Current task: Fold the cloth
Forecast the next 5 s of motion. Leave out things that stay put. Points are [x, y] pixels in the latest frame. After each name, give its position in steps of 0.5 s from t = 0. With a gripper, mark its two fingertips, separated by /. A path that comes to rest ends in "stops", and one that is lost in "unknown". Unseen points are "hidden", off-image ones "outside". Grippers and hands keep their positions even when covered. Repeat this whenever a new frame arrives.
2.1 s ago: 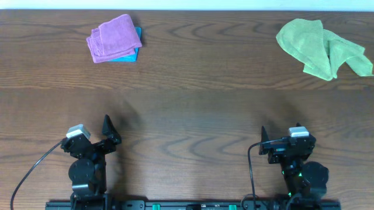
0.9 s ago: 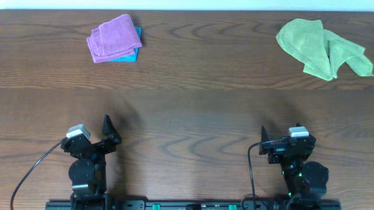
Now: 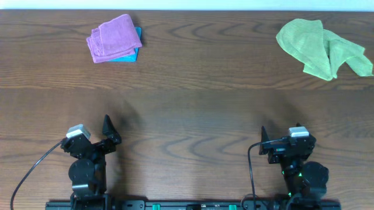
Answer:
green cloth: [307, 48] [307, 48] [307, 48] [307, 48] [307, 48] [307, 48] [307, 48] [307, 48] [307, 44] [305, 38] [321, 48]
robot's right gripper: [263, 127]/[295, 124] [289, 103]/[329, 106] [302, 45]/[336, 48] [320, 18]/[349, 26] [311, 36]/[335, 46] [306, 43]/[333, 51] [299, 58]/[324, 63] [310, 52]/[322, 54] [321, 50]/[321, 50] [322, 33]/[322, 33] [352, 26]/[352, 26]

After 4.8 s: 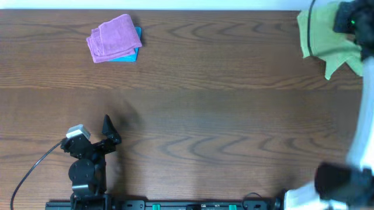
green cloth: [325, 32] [314, 72] [253, 84] [200, 116] [191, 123] stops
robot's left gripper: [80, 125]/[107, 116] [81, 125]/[107, 116] [81, 125]/[107, 116] [81, 125]/[107, 116] [81, 125]/[107, 116] [80, 125]/[107, 116] [81, 125]/[107, 116] [81, 125]/[107, 116] [81, 125]/[107, 116] [116, 122]/[133, 119] [129, 126]/[139, 123]
robot's right gripper: [351, 10]/[351, 10] [341, 56]/[341, 56] [267, 69]/[267, 69] [226, 85]/[243, 82] [223, 92]/[223, 92] [219, 116]/[219, 116] [235, 128]/[235, 128] [231, 139]/[232, 139] [218, 145]/[242, 136] [223, 149]/[248, 141] [223, 149]/[248, 142]

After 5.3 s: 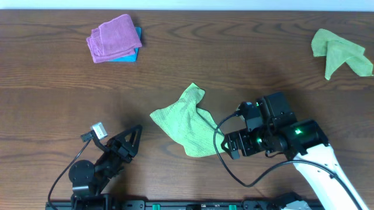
green cloth: [191, 123] [191, 123] [191, 123] [191, 123] [191, 123] [191, 123] [191, 123] [191, 123] [192, 123] [193, 119] [193, 111]
robot's left gripper: [135, 127]/[140, 126] [137, 124]/[137, 124] [136, 122]/[136, 122] [150, 100]/[150, 100] [160, 84]/[161, 84] [158, 106]/[159, 107] [158, 116]/[159, 116] [165, 121]/[166, 121] [168, 119]/[169, 119] [172, 112]/[172, 112] [181, 90]/[182, 90]
robot's right gripper: [222, 146]/[247, 138] [229, 125]/[255, 120] [233, 123]/[259, 119] [236, 116]/[262, 113] [241, 111]/[268, 110] [264, 100]/[291, 106] [270, 98]/[296, 105] [270, 98]/[296, 104] [270, 98]/[296, 104] [269, 98]/[296, 105] [269, 101]/[295, 107]

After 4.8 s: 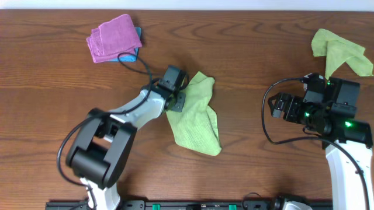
green cloth: [194, 114] [191, 106] [183, 105] [181, 104] [181, 104] [181, 104] [181, 104] [180, 105] [184, 105] [192, 102] [197, 101]
robot's left gripper: [176, 100]/[177, 101] [175, 86]/[175, 86] [164, 84]/[165, 84] [160, 84]/[160, 84] stops
robot's right gripper: [269, 99]/[296, 106] [267, 107]/[291, 113] [251, 107]/[270, 110] [223, 117]/[239, 117] [211, 119]/[224, 119] [206, 118]/[217, 118] [205, 115]/[215, 115] [209, 115]/[209, 115] [217, 124]/[217, 124] [239, 126]/[239, 126] [246, 120]/[253, 122]

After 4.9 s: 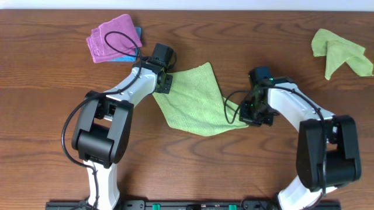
green cloth: [196, 101] [198, 101] [198, 101] [198, 101] [198, 101] [198, 101] [198, 101] [199, 101] [203, 100] [208, 98] [213, 94]
robot's left gripper: [161, 86]/[162, 86] [162, 86]/[162, 86] [168, 77]/[169, 77] [173, 107]/[173, 108] [179, 122]/[180, 122] [180, 124]/[180, 124] [180, 123]/[180, 123] [180, 123]/[180, 123] [179, 122]/[180, 122] [178, 121]/[179, 121] [178, 115]/[178, 115]
robot's right gripper: [249, 123]/[249, 123] [243, 96]/[260, 100] [246, 94]/[259, 96] [255, 88]/[255, 88] [232, 80]/[232, 80] [205, 61]/[205, 61] [201, 67]/[201, 67] [203, 69]/[203, 69] [208, 70]/[208, 70] [232, 67]/[232, 67] [238, 63]/[238, 63]

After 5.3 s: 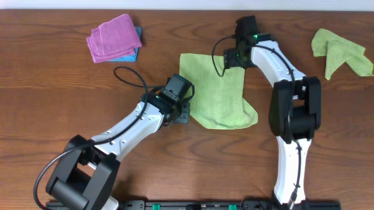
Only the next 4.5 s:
robot's left gripper: [183, 113]/[183, 113] [163, 107]/[187, 107] [163, 107]/[186, 106] [170, 104]/[193, 103] [180, 102]/[201, 101] [189, 106]/[203, 104] [195, 108]/[199, 107] [195, 113]/[195, 113] [191, 96]/[192, 96] [172, 101]/[190, 100]
robot's right gripper: [226, 62]/[250, 61] [235, 56]/[262, 54] [267, 54]/[300, 54] [260, 100]/[283, 102] [259, 100]/[278, 102] [233, 100]/[233, 100] [220, 107]/[220, 107] [221, 97]/[221, 97] [215, 97]/[215, 97] [216, 95]/[216, 95]

